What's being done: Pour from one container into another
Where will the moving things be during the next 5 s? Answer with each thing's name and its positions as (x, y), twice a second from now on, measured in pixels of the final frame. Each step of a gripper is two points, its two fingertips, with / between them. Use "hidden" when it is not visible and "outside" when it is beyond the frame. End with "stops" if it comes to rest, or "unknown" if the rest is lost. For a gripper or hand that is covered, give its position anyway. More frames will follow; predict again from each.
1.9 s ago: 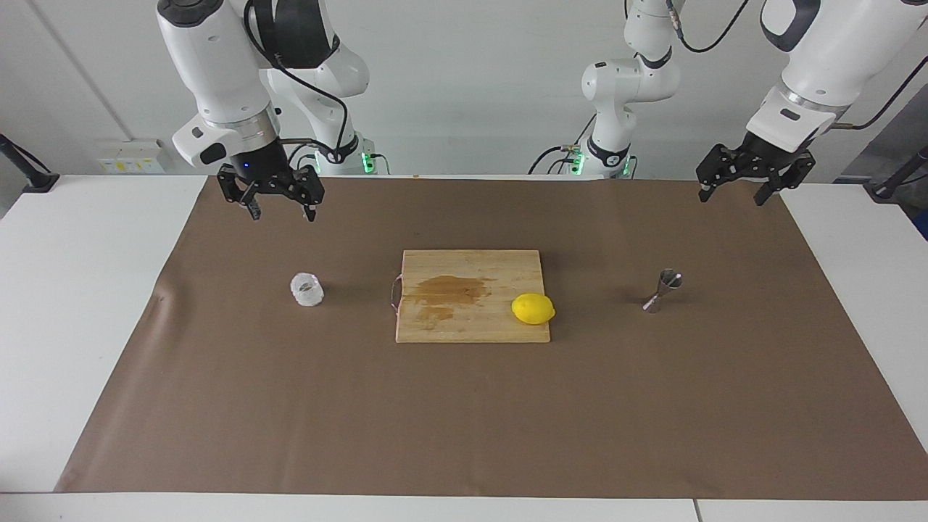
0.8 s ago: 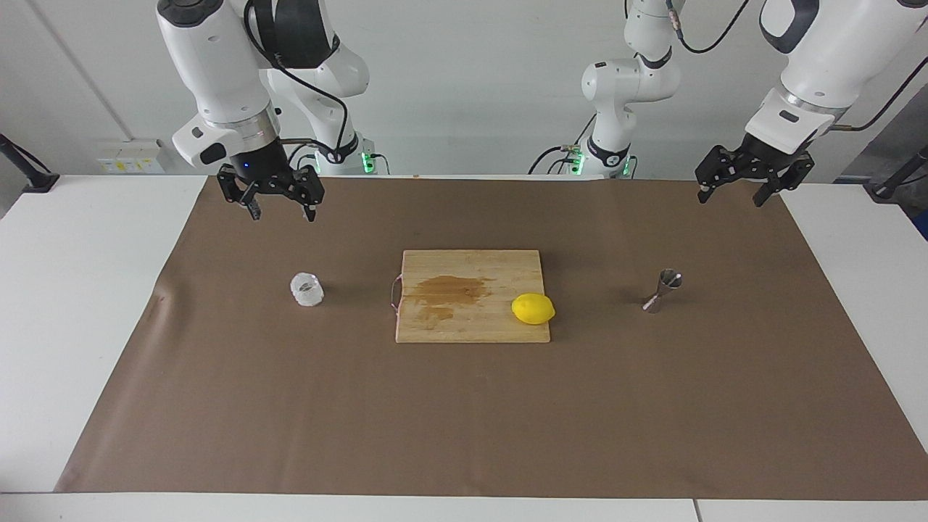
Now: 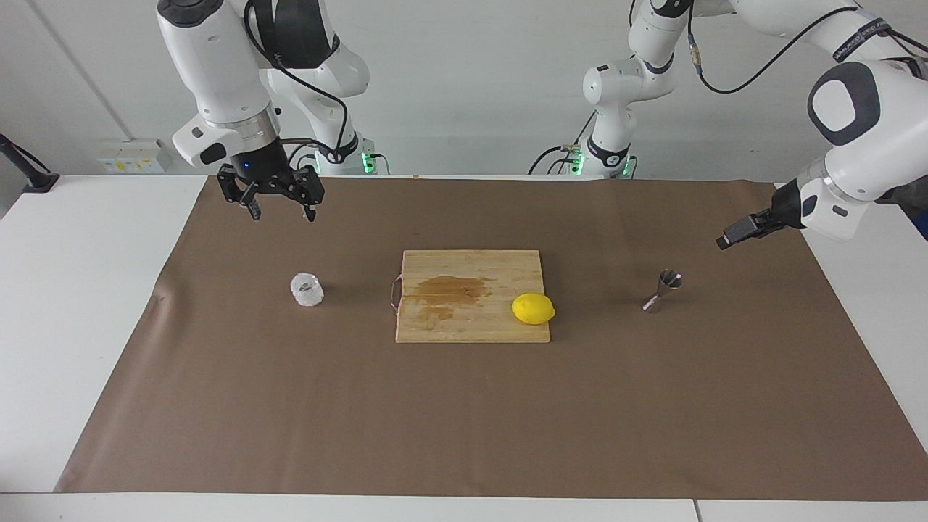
robot's left gripper: (724, 243)/(759, 233) (713, 278)/(729, 253) (703, 296)/(708, 263) (689, 298)/(689, 266) (681, 297)/(679, 265) (680, 300)/(674, 267) (678, 302)/(672, 269) stops

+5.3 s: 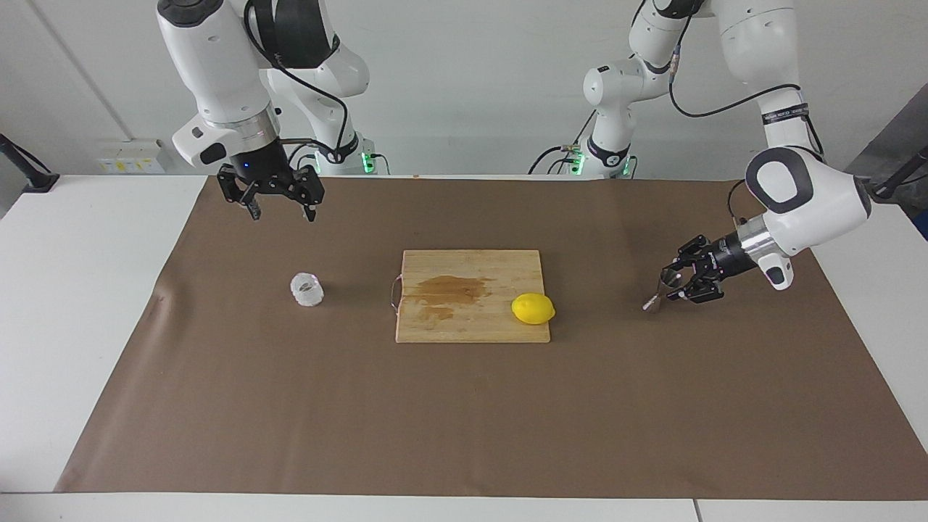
metal jigger: (663, 290) (663, 288) (659, 281) (630, 271) (549, 265) (476, 263) (454, 269) (448, 274) stops
robot's left gripper: (672, 298)/(668, 276) (670, 296)/(667, 278) (673, 288)/(670, 269) (616, 273)/(616, 253) (526, 265)/(527, 245) (467, 266)/(470, 247) (450, 275)/(454, 256) (446, 281)/(450, 263) (446, 283)/(450, 262) (453, 288)/(463, 255) (502, 287)/(520, 255)
robot's right gripper: (259, 216)/(310, 217) (259, 216)/(310, 217) (259, 216)/(310, 217) (259, 216)/(310, 217) (259, 216)/(310, 217) (259, 216)/(310, 217) (259, 216)/(310, 217) (253, 216)/(303, 218) (252, 216)/(302, 218) (256, 221)/(308, 216) (247, 235)/(294, 216)

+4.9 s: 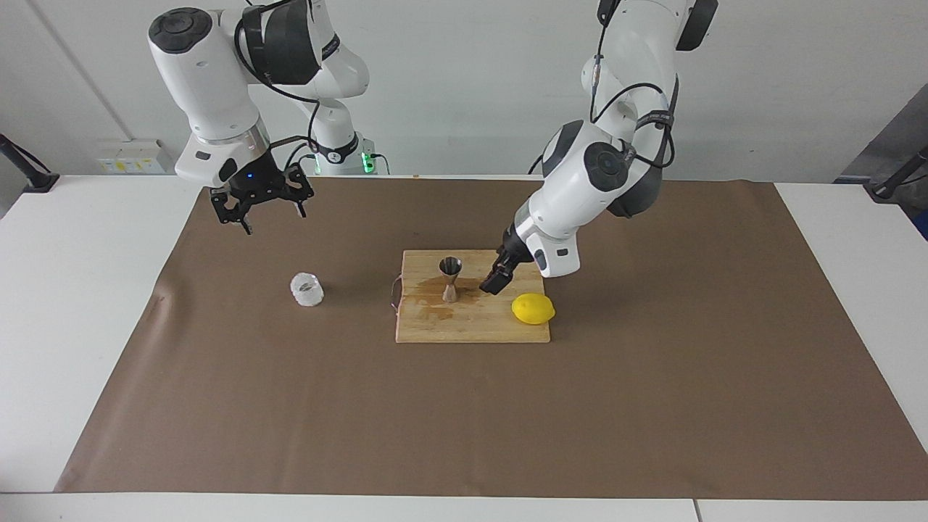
small translucent cup: (306, 290) (306, 290) (306, 290) (306, 290) (306, 290) (306, 290) (307, 290) (316, 290) (343, 289) (374, 287) (405, 279)
robot's left gripper: (495, 288)/(511, 256) (570, 270)/(597, 245) (636, 265)/(675, 251) (677, 259)/(726, 262) (705, 244)/(753, 241) (716, 203)/(769, 204) (717, 197)/(769, 198) (708, 201)/(759, 202) (720, 197)/(771, 198) stops
robot's right gripper: (249, 232)/(297, 214) (249, 264)/(285, 233) (265, 291)/(288, 257) (278, 302)/(295, 269) (294, 310)/(309, 278) (304, 310)/(318, 278) (311, 306)/(319, 286) (318, 307)/(325, 290) (356, 308)/(363, 290) (383, 305)/(388, 286) (402, 299)/(406, 280)

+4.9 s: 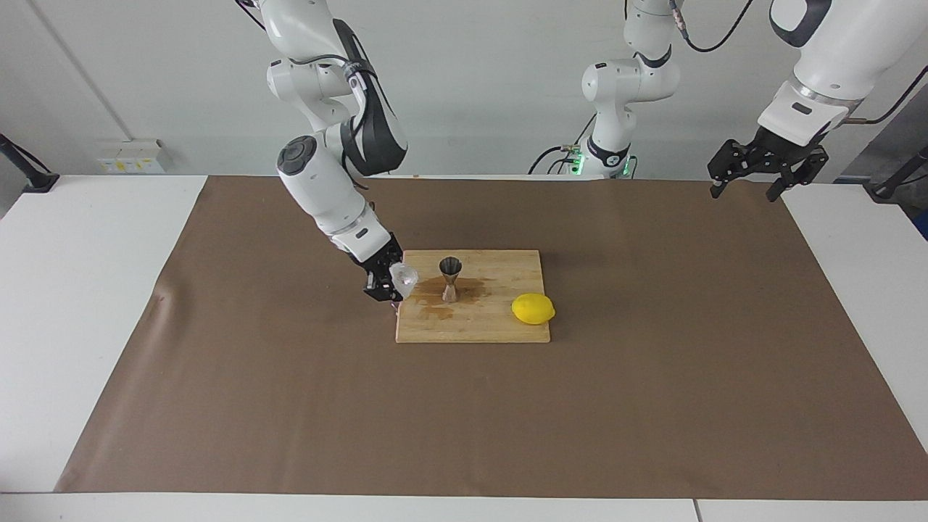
small translucent cup: (403, 280) (421, 272) (428, 267) (427, 262) (429, 261) (425, 262) (426, 262) (429, 261) stops
robot's right gripper: (399, 300)/(403, 281) (419, 292)/(422, 273) (421, 287)/(422, 270) (427, 279)/(425, 263) (426, 279)/(424, 264) (422, 281)/(418, 266) (430, 277)/(424, 263) stops

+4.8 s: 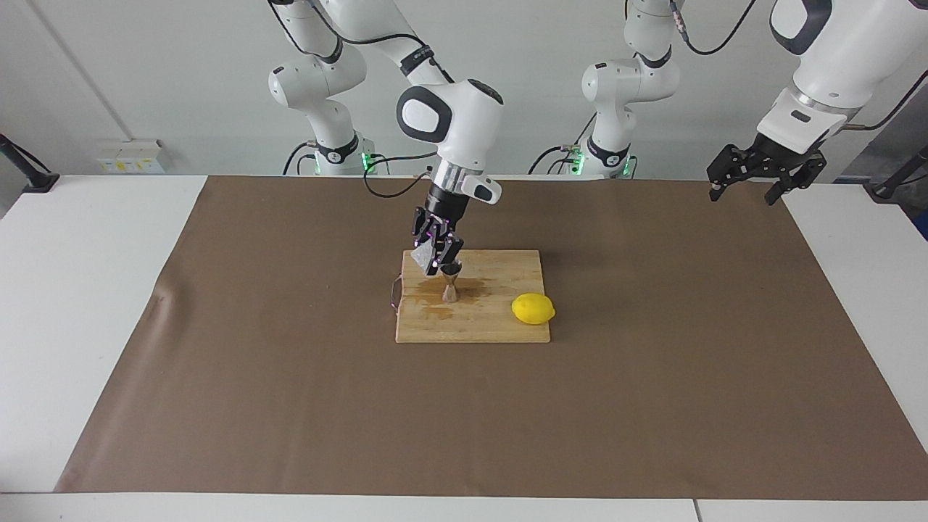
small translucent cup: (431, 257) (435, 255) (436, 254) (431, 256) (426, 258) (379, 270) (340, 284) (322, 291) (312, 293) stops
robot's right gripper: (430, 275)/(419, 262) (434, 273)/(424, 260) (431, 273)/(424, 259) (426, 275)/(423, 259) (414, 279)/(413, 262) (364, 293)/(367, 274) (341, 301)/(344, 282) (325, 309)/(328, 291) (316, 311)/(319, 288) (302, 314)/(309, 280) (266, 296)/(283, 261)

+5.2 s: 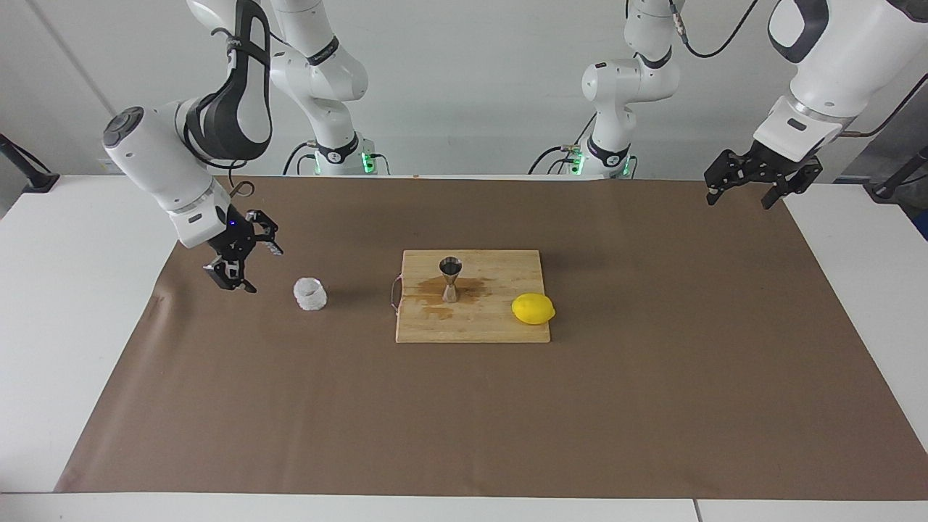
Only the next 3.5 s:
robot's right gripper: (255, 290)/(279, 256) (243, 273)/(284, 244) (249, 247)/(300, 234) (257, 222)/(307, 221) (248, 216)/(300, 216) (241, 209)/(294, 209) (236, 198)/(288, 199) (234, 198)/(286, 199)

